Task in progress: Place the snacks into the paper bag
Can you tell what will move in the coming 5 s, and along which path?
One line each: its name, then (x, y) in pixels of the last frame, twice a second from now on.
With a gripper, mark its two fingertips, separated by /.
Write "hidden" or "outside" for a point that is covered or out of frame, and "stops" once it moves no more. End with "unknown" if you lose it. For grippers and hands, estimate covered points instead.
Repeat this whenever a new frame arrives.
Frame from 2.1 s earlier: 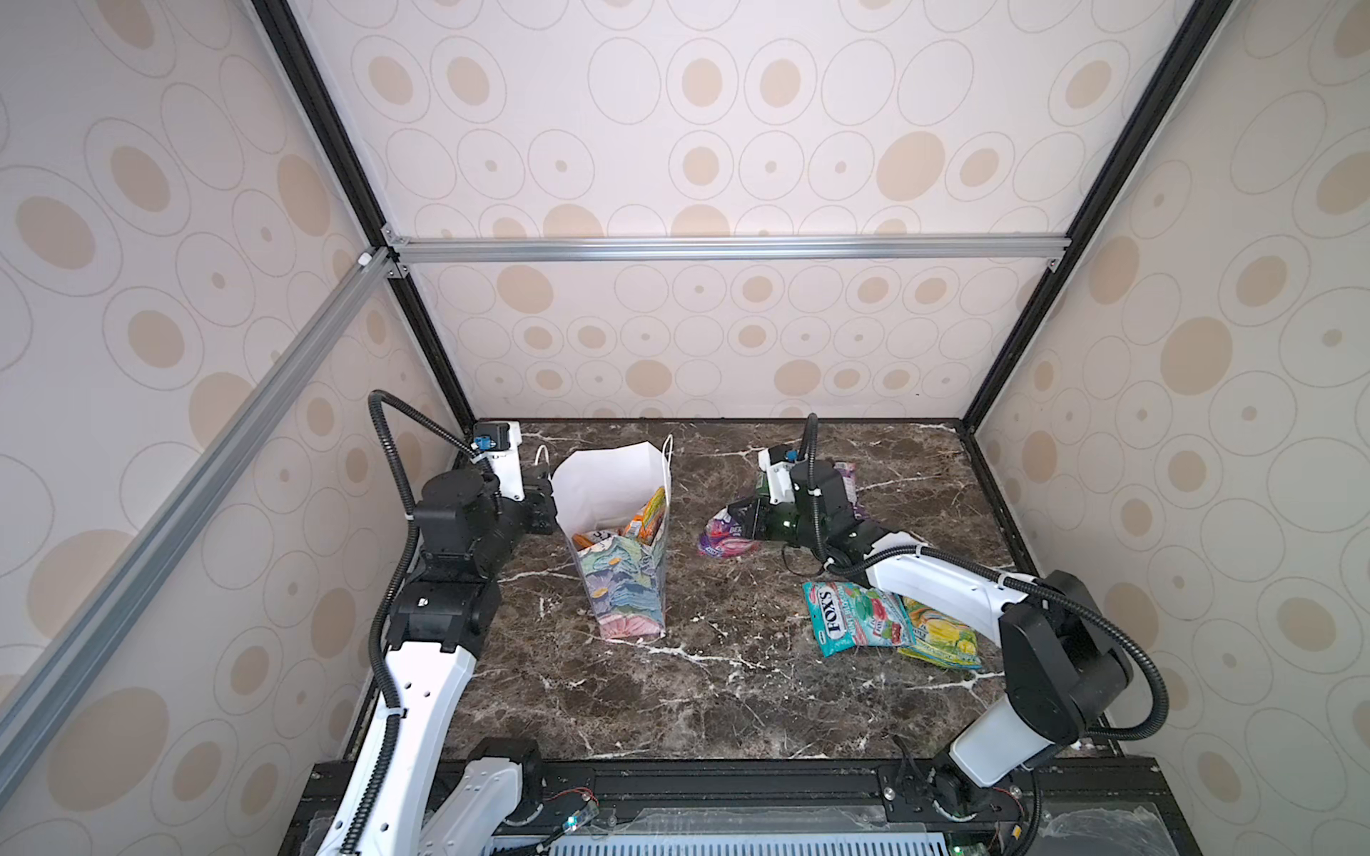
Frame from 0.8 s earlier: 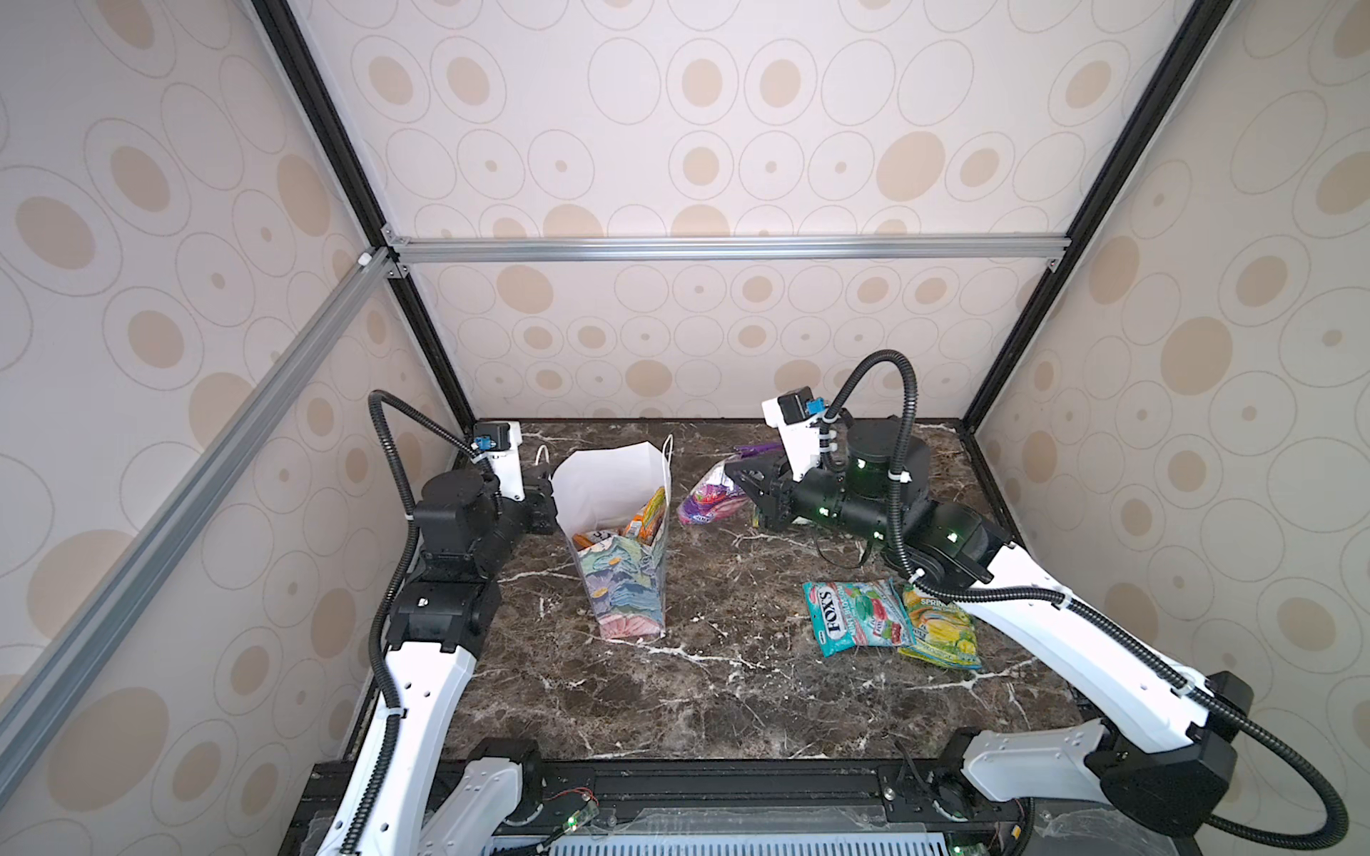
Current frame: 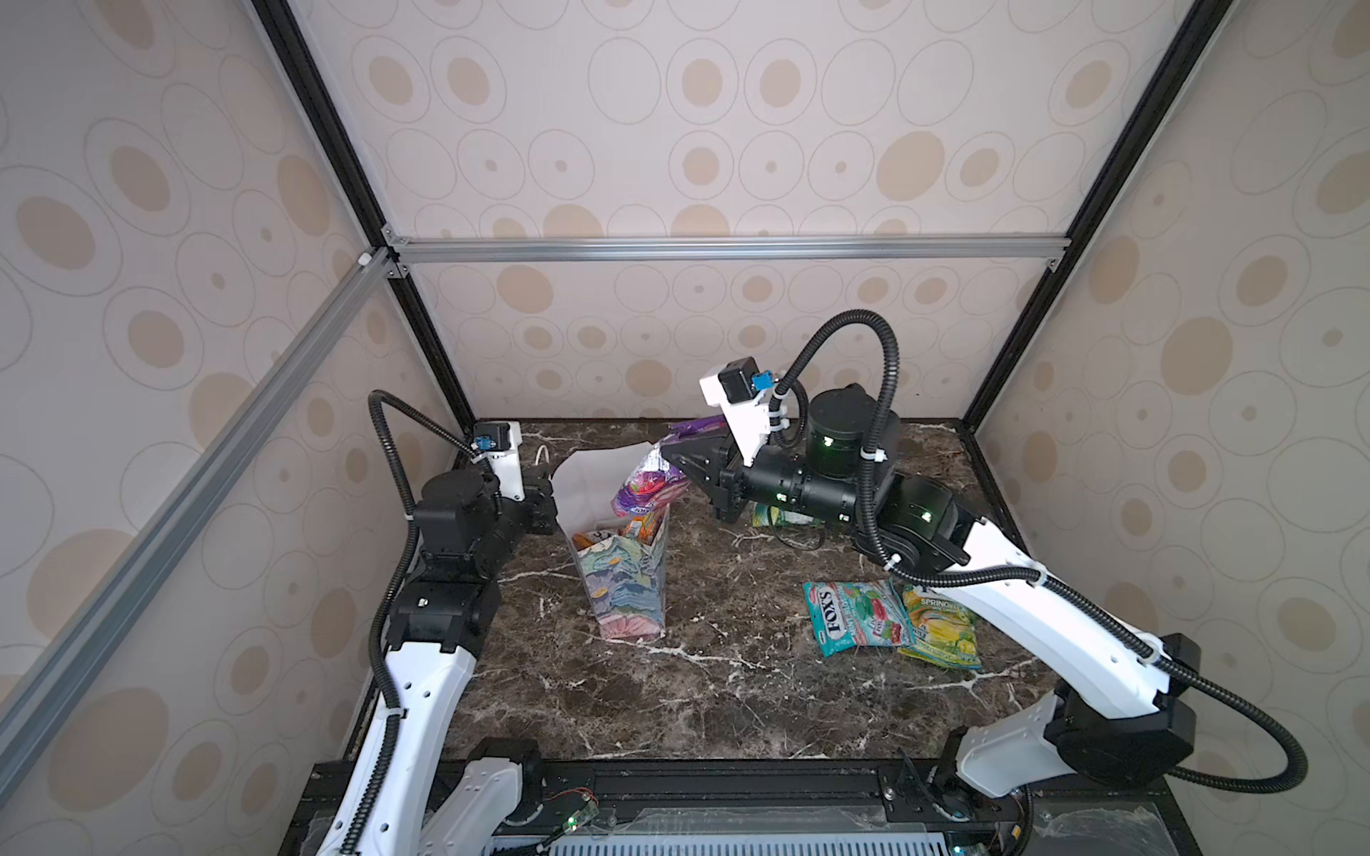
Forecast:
purple Fox's candy packet: (664, 467) (612, 458) (591, 439) (597, 452) (603, 466) (608, 484) (608, 488) (638, 516) stops
robot's right gripper: (662, 448)/(662, 448) (613, 436)/(613, 436) (588, 411)/(588, 411) (589, 412)/(589, 412) (594, 428)/(594, 428) (596, 442)/(596, 442) (597, 449)/(598, 448) (590, 453)/(597, 446) (583, 457)/(593, 447) (609, 468)/(619, 456) (693, 498)/(704, 488)

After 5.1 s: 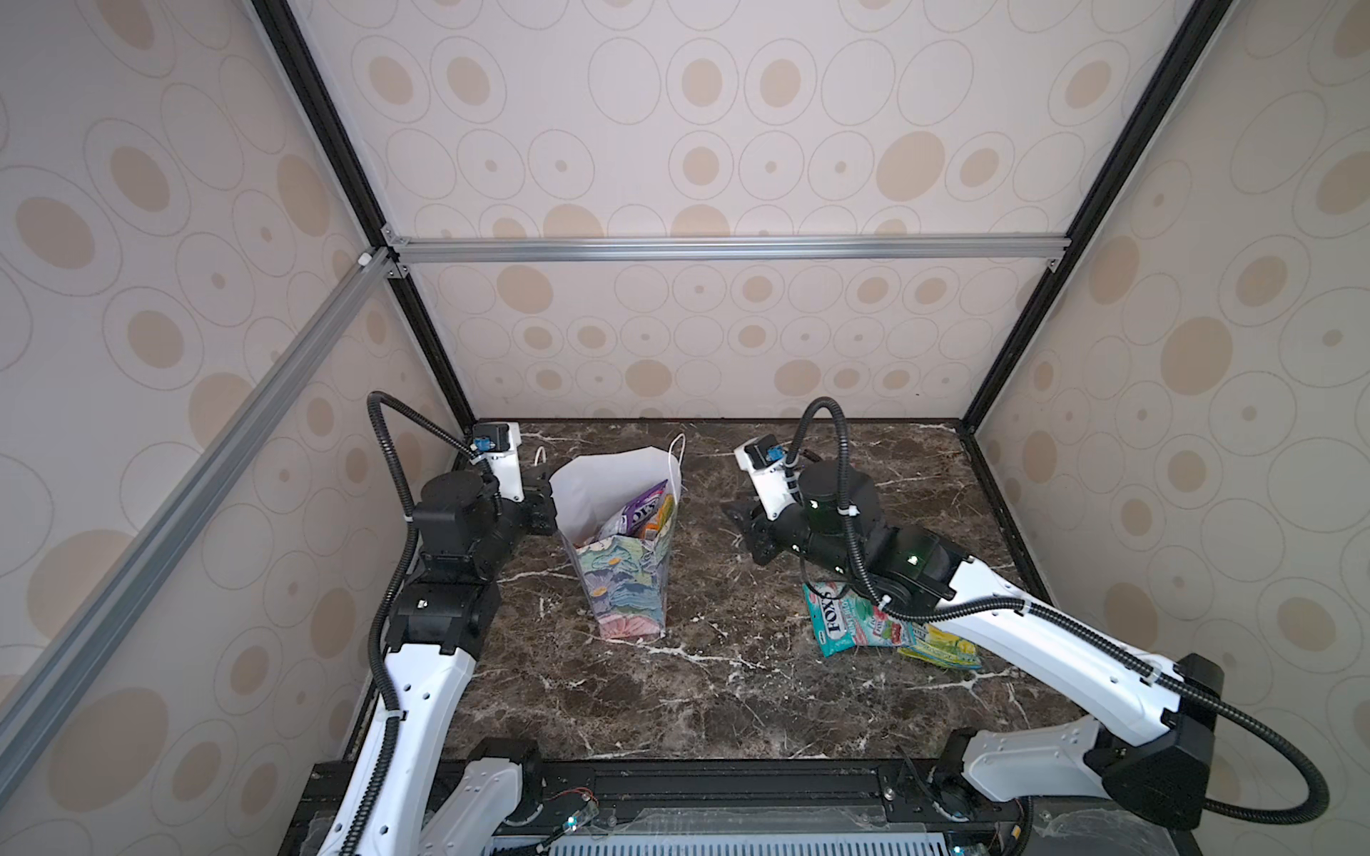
robot's right gripper: (717, 501)/(728, 493) (808, 511)/(821, 509) (829, 514)/(844, 514) (825, 516)/(840, 517) (821, 515)/(836, 517) (816, 520)/(832, 521) (814, 514)/(830, 516) (811, 510)/(827, 512) (804, 515)/(819, 518) (806, 515)/(812, 516) (807, 514)/(807, 514)

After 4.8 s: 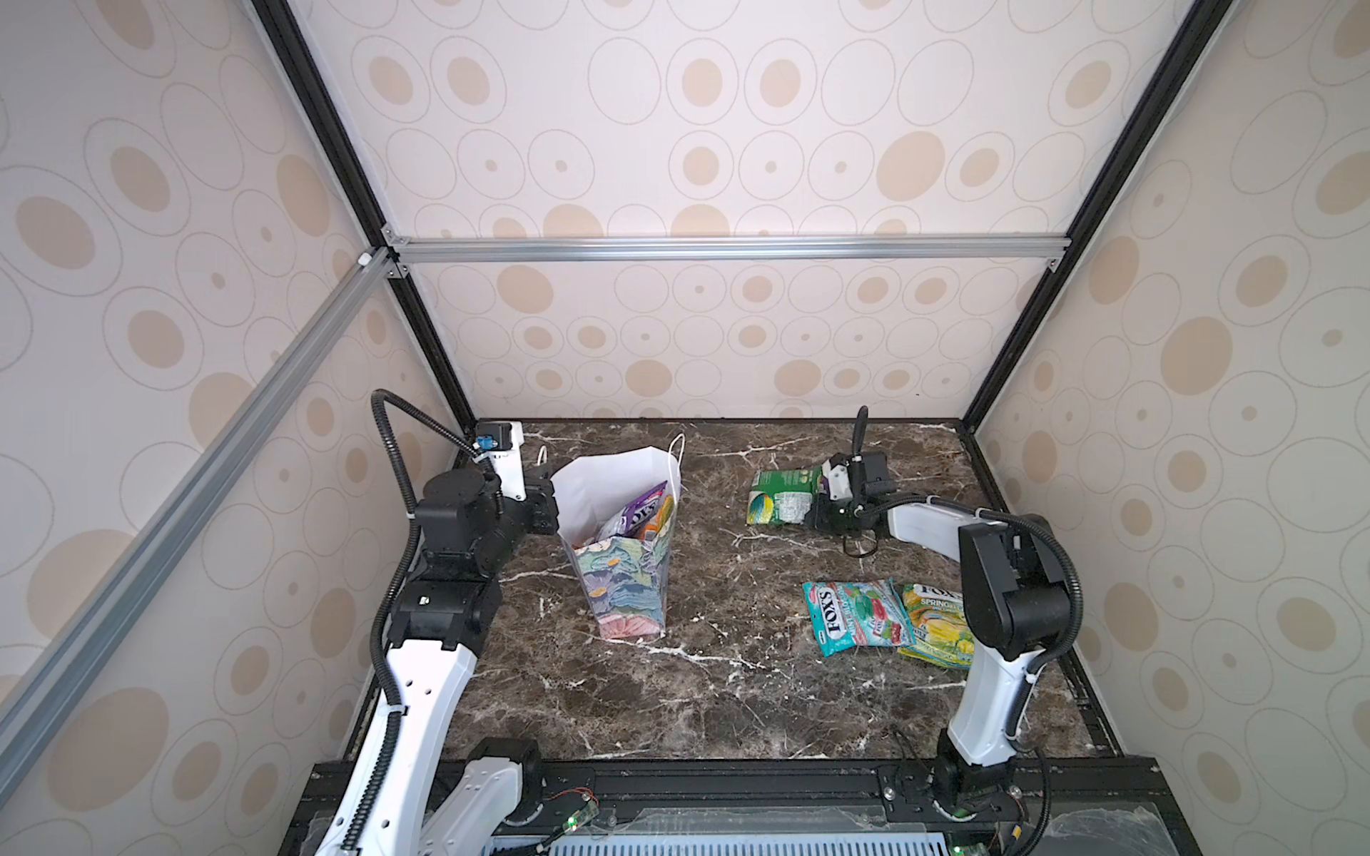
green Fox's candy packet: (784, 499) (781, 499) (784, 505) (796, 507) (796, 516) (784, 520) (781, 513) (777, 500) (763, 476) (734, 445) (682, 432)
robot's right gripper: (807, 514)/(808, 515) (806, 514)/(806, 514) (805, 517)/(805, 517) (811, 512)/(811, 512) (805, 508)/(805, 508) (794, 514)/(794, 514) (790, 509)/(790, 509) (784, 496)/(784, 496) (776, 480)/(776, 480) (754, 445)/(754, 445) (693, 420)/(693, 420)

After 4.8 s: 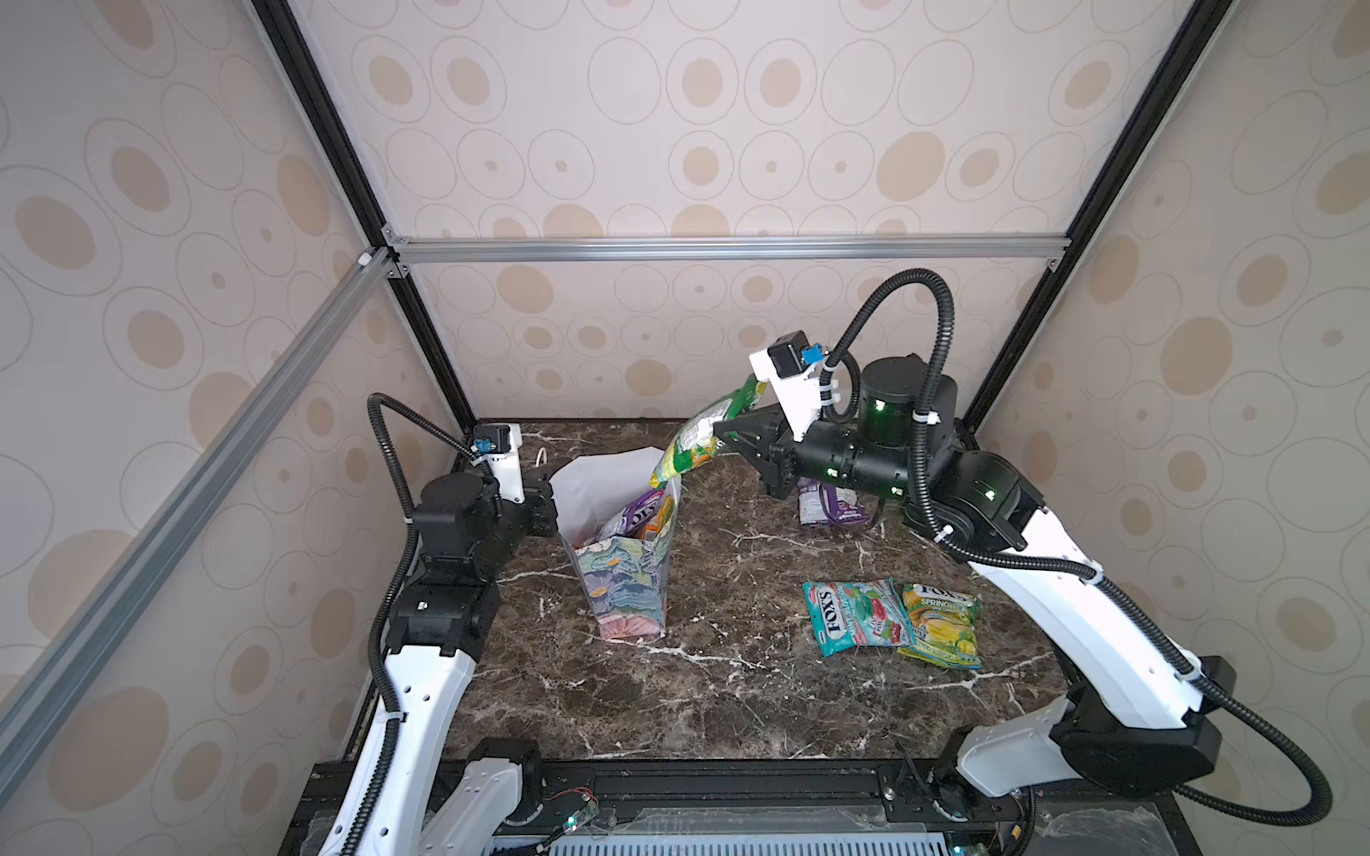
green Fox's candy packet: (706, 432) (645, 432) (612, 444) (609, 473) (608, 497) (598, 507) stops
robot's right gripper: (716, 425)/(716, 425) (649, 404)/(649, 404) (617, 421)/(617, 421) (603, 454)/(603, 454) (600, 466)/(600, 465) (597, 473)/(601, 468) (591, 471)/(600, 460) (597, 467)/(606, 455) (653, 477)/(664, 464) (734, 512)/(746, 502) (809, 546)/(825, 540)

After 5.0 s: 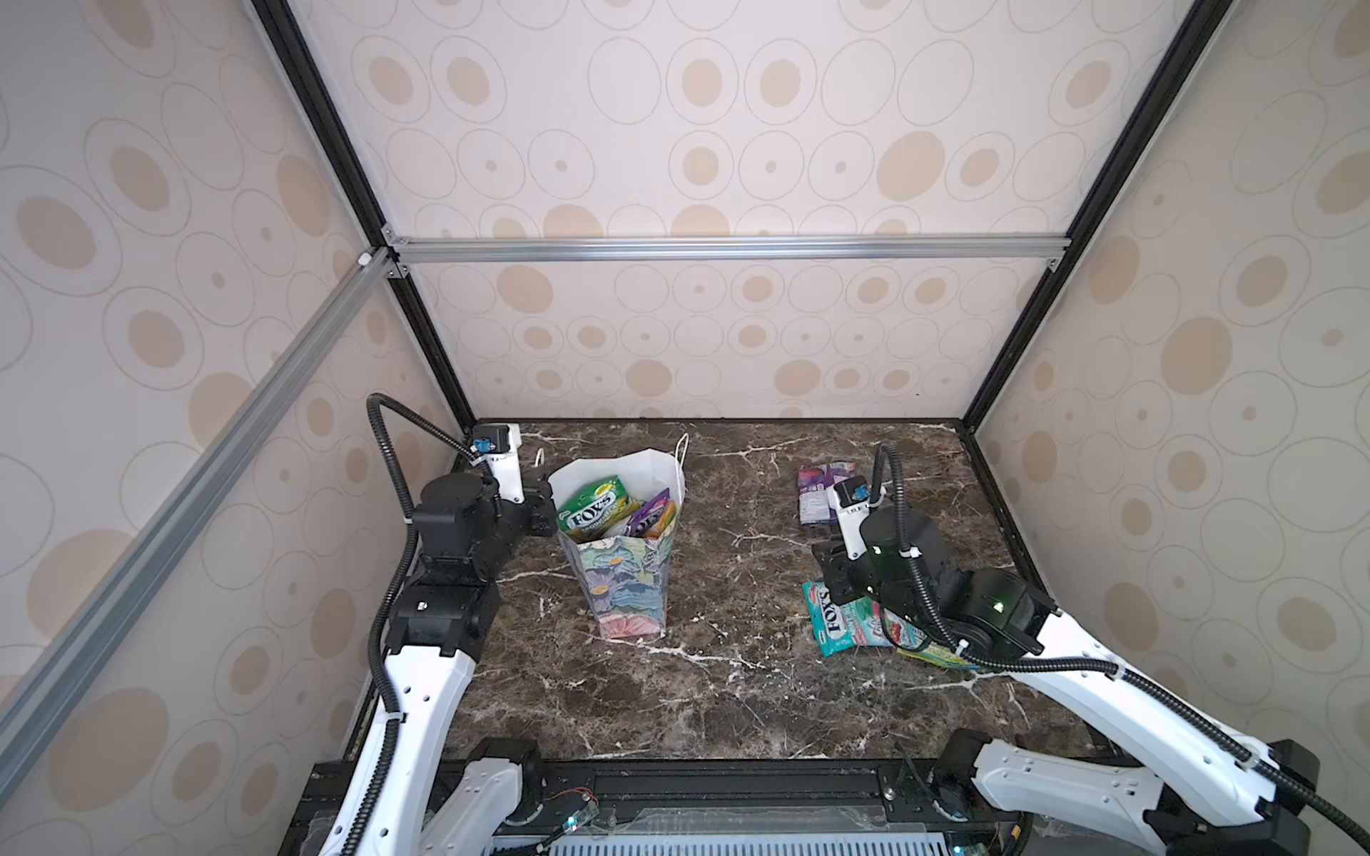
teal Fox's candy packet: (856, 616) (856, 616) (856, 616) (856, 616) (858, 616) (843, 606) (834, 599) stops
robot's right gripper: (809, 546)/(825, 540) (857, 565)/(879, 564) (881, 604)/(907, 611) (877, 614)/(903, 624) (874, 616)/(900, 626) (841, 625)/(864, 636) (814, 606)/(838, 612) (847, 629)/(874, 640) (845, 631)/(868, 643) (847, 629)/(861, 637) (850, 631)/(850, 631)

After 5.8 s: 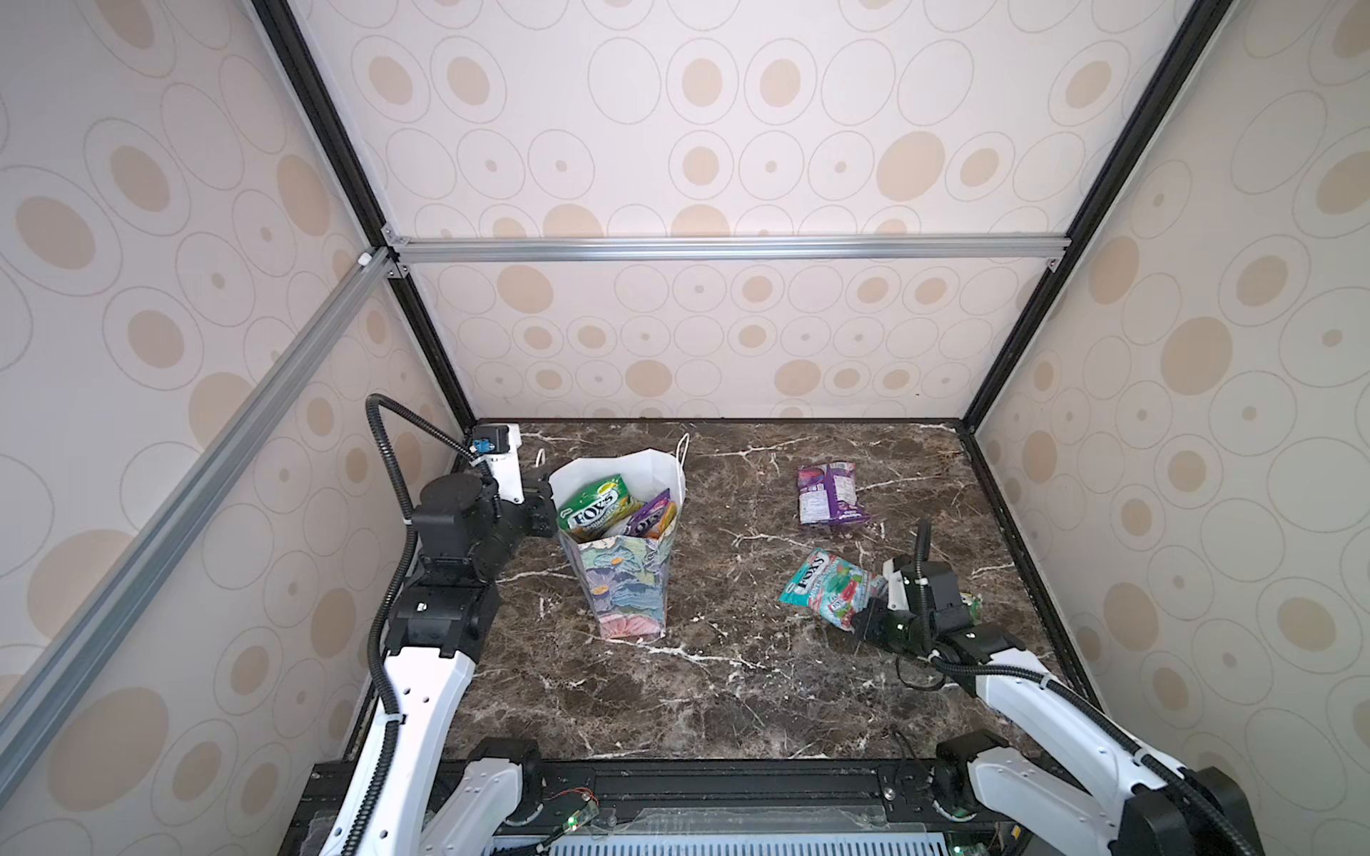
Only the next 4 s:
teal Fox's candy packet: (833, 593) (817, 577) (802, 561) (778, 537) (713, 490) (631, 482) (612, 490) (614, 509) (621, 522)
robot's right gripper: (850, 618)/(850, 618) (854, 597)/(854, 597) (838, 562)/(838, 562) (789, 519)/(789, 519) (724, 469)/(724, 469) (645, 455)/(645, 455) (613, 459)/(613, 459) (609, 482)/(609, 482) (612, 496)/(612, 496)

